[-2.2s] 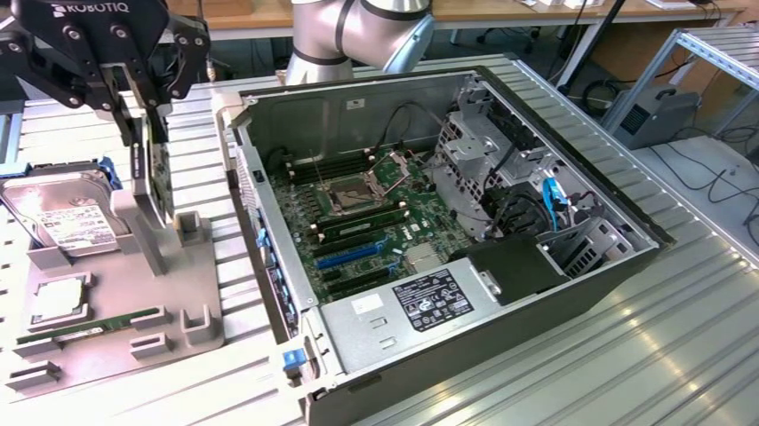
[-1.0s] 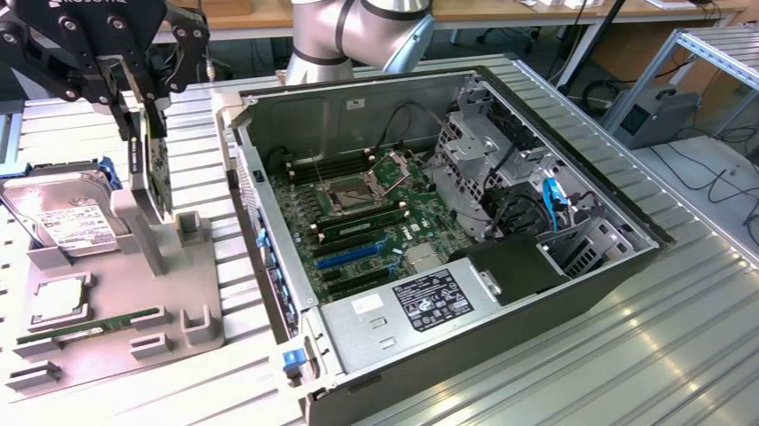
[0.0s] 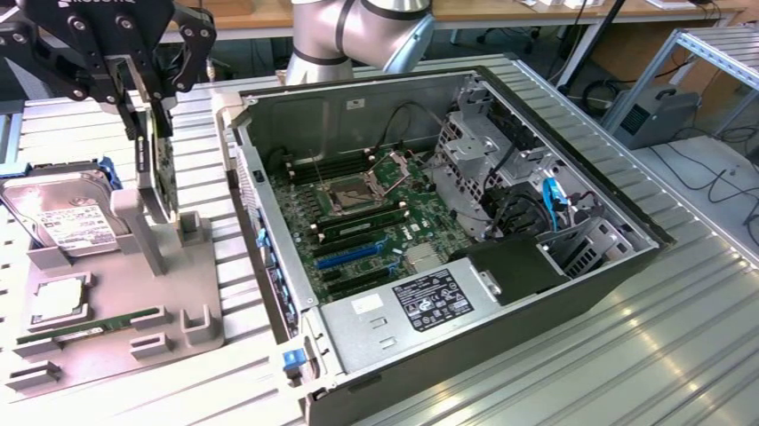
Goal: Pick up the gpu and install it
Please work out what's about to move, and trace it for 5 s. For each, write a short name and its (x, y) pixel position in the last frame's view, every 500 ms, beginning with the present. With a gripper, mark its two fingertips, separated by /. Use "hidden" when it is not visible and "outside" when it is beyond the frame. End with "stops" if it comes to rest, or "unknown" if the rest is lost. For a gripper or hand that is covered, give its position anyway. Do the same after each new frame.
graphics card: (153, 162) (162, 161) (171, 159) (181, 158) (192, 156) (202, 155) (212, 154) (221, 152) (230, 151) (237, 150) (245, 149)
gripper: (165, 130)/(141, 132) (173, 128)/(150, 131) (183, 127)/(160, 130) (191, 126)/(168, 129) (199, 125)/(177, 128) (208, 124)/(186, 126) (219, 123)/(198, 125) (228, 121)/(207, 124) (236, 121)/(215, 123) (243, 120)/(222, 122) (250, 119)/(230, 121)

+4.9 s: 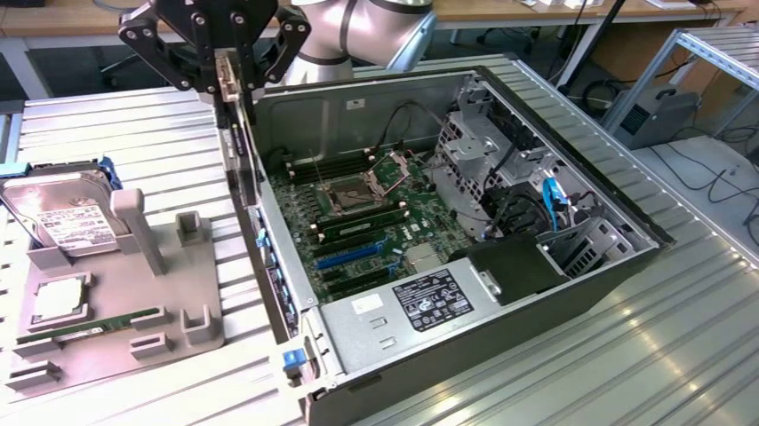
graphics card: (243, 149) (251, 148) (259, 147) (265, 145) (275, 144) (282, 143) (288, 142) (296, 141) (303, 140) (312, 139) (325, 138)
gripper: (249, 119)/(228, 121) (255, 118)/(235, 120) (261, 117)/(241, 120) (267, 117)/(248, 119) (276, 116)/(256, 118) (282, 115)/(263, 117) (290, 114)/(271, 116) (297, 113)/(278, 115) (305, 113)/(286, 115) (312, 112)/(293, 114) (327, 111)/(310, 113)

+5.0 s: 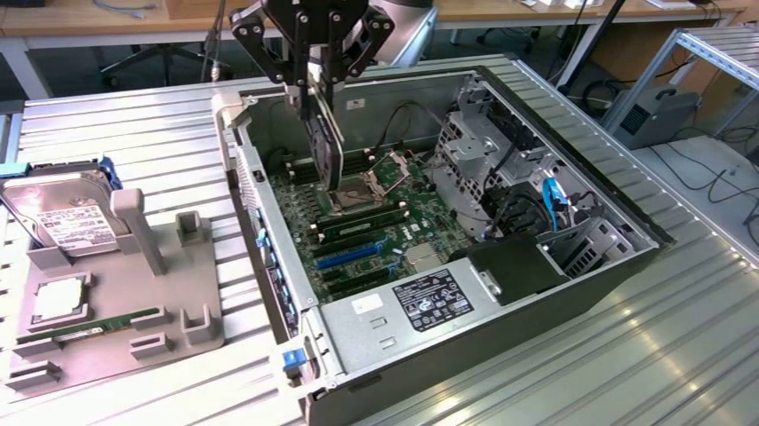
graphics card: (325, 138) (341, 138) (356, 137) (367, 138) (375, 140) (382, 141) (390, 143) (398, 144) (406, 145) (414, 147) (421, 148)
gripper: (327, 111)/(310, 113) (343, 113)/(326, 115) (353, 113)/(337, 115) (364, 114)/(348, 116) (372, 116)/(356, 118) (380, 118)/(365, 120) (389, 119)/(374, 121) (400, 122)/(385, 124) (406, 125)/(392, 127) (413, 128)/(400, 130) (420, 131)/(407, 132)

